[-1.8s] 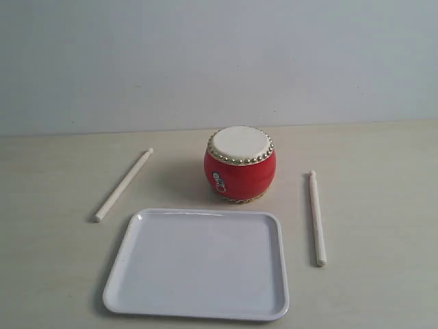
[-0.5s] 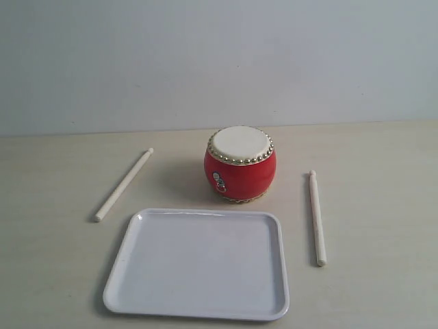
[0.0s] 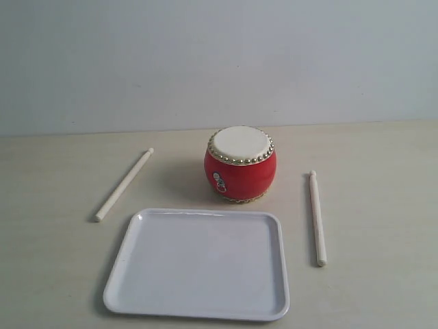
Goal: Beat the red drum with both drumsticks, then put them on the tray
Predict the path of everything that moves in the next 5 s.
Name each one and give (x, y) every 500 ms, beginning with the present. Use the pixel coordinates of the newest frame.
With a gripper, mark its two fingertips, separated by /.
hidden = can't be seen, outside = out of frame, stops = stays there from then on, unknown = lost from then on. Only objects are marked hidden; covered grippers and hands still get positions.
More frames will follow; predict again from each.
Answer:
robot's left gripper: outside outside outside outside (25, 115)/(25, 115) (83, 159)/(84, 159) (95, 146)/(110, 146) (87, 175)/(110, 176) (97, 187)/(123, 193) (99, 193)/(126, 199) (101, 199)/(124, 204)
robot's right gripper: outside outside outside outside (425, 106)/(425, 106) (394, 147)/(400, 148) (389, 151)/(396, 152) (386, 151)/(393, 152) stops

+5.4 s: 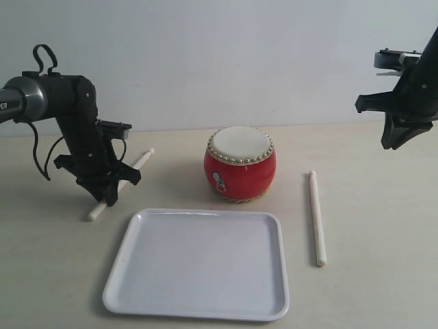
pale wooden drumstick: (120, 185) (111, 159) (105, 150) (104, 150) (106, 147) (109, 144) (109, 148) (103, 177) (109, 182) (112, 175) (111, 165)
pale wooden drumstick: (318, 219) (318, 219) (318, 219) (318, 219) (334, 205) (362, 183) (375, 164) (327, 161) (288, 157) (280, 132) (293, 147)
robot's left gripper: (106, 202)/(115, 204) (97, 174)/(107, 175) (86, 169)/(96, 171) (87, 168)/(97, 170) (88, 168)/(98, 170) (88, 170)/(98, 171) (98, 161)/(108, 163) (77, 209)/(87, 212) (89, 205)/(99, 208) (89, 204)/(98, 207) (90, 189)/(99, 192)
robot's right gripper: (384, 147)/(390, 148) (347, 149)/(354, 149) (315, 192)/(344, 196) (308, 223)/(337, 227) (310, 227)/(336, 231) (330, 227)/(340, 227) (373, 166)/(384, 164) (320, 173)/(329, 171) (280, 197)/(290, 196) (272, 145)/(282, 146) (282, 158)/(292, 160)

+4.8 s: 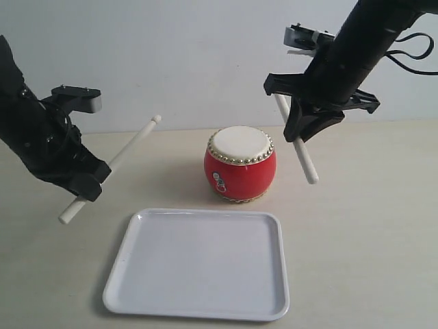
pale wooden drumstick: (110, 169) (113, 161) (121, 162) (136, 165) (158, 170) (156, 130) (130, 140) (141, 140) (134, 146) (127, 153) (122, 158)
pale wooden drumstick: (294, 132) (291, 165) (293, 157) (300, 155) (315, 163) (307, 175) (272, 206) (302, 110) (295, 124) (289, 138) (283, 161)
robot's left gripper: (88, 193)/(98, 197) (91, 185)/(100, 189) (91, 188)/(100, 191) (124, 183)/(132, 188) (139, 205)/(146, 210) (130, 154)/(138, 159) (105, 164)/(113, 168) (116, 164)/(124, 168) (146, 191)/(153, 196) (127, 137)/(135, 142) (96, 185)/(103, 190)
robot's right gripper: (286, 139)/(297, 141) (278, 178)/(289, 179) (277, 219)/(288, 220) (311, 172)/(321, 172) (316, 181)/(326, 180) (305, 189)/(314, 188) (269, 214)/(279, 214) (296, 132)/(306, 131) (307, 129)/(317, 129) (295, 138)/(305, 139) (277, 172)/(287, 171)

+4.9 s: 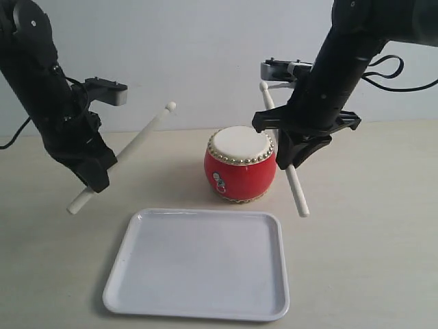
pale wooden drumstick: (121, 158) (123, 159) (99, 175) (101, 213) (91, 202) (84, 192) stops
pale wooden drumstick: (284, 149) (278, 210) (266, 215) (260, 264) (249, 252) (238, 245) (231, 249) (229, 251) (230, 243) (229, 241) (228, 250)
white rectangular tray: (198, 265) (198, 265) (198, 265) (198, 265) (203, 265) (206, 266) (210, 268) stops
robot's left gripper: (97, 183)/(104, 188) (98, 185)/(105, 190) (81, 208)/(90, 210) (84, 249)/(92, 251) (71, 240)/(81, 241) (72, 229)/(81, 230) stops
robot's right gripper: (280, 166)/(290, 165) (273, 227)/(283, 227) (262, 230)/(272, 229) (258, 278)/(268, 275) (243, 252)/(251, 247) (241, 262)/(248, 256) (235, 260)/(242, 254) (234, 266)/(241, 260) (239, 261)/(247, 254) (224, 251)/(234, 248) (223, 263)/(233, 261)

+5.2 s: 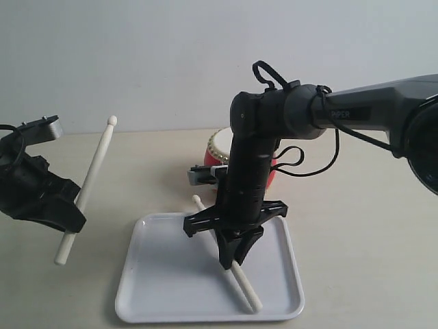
pale wooden drumstick: (86, 191) (86, 191) (86, 191) (98, 197) (110, 204) (128, 217) (151, 232) (173, 248) (179, 253) stops
robot's left gripper: (74, 228)/(83, 228) (75, 227)/(84, 228) (75, 227)/(84, 228) (73, 224)/(82, 224) (103, 246)/(112, 239) (150, 261)/(162, 252) (162, 291)/(174, 283) (184, 283)/(197, 275) (188, 289)/(200, 281) stops
robot's right gripper: (224, 266)/(234, 264) (220, 272)/(240, 266) (219, 268)/(247, 260) (215, 207)/(246, 199) (264, 220)/(298, 209) (303, 243)/(336, 226) (300, 233)/(333, 216) (298, 230)/(331, 213) (298, 230)/(330, 213) (297, 228)/(329, 211) (295, 226)/(328, 209)

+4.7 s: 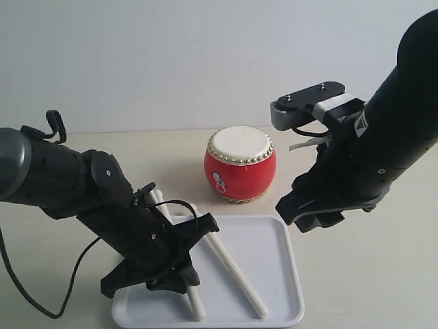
robot's left gripper: (189, 290)/(201, 283) (189, 289)/(201, 282) (185, 292)/(205, 279) (175, 295)/(203, 277) (147, 163)/(147, 163) outside outside outside outside outside outside
robot's right gripper: (296, 227)/(328, 210) (295, 226)/(328, 209) (295, 226)/(327, 209) (294, 225)/(326, 207) (370, 150)/(374, 147) outside outside outside outside outside outside

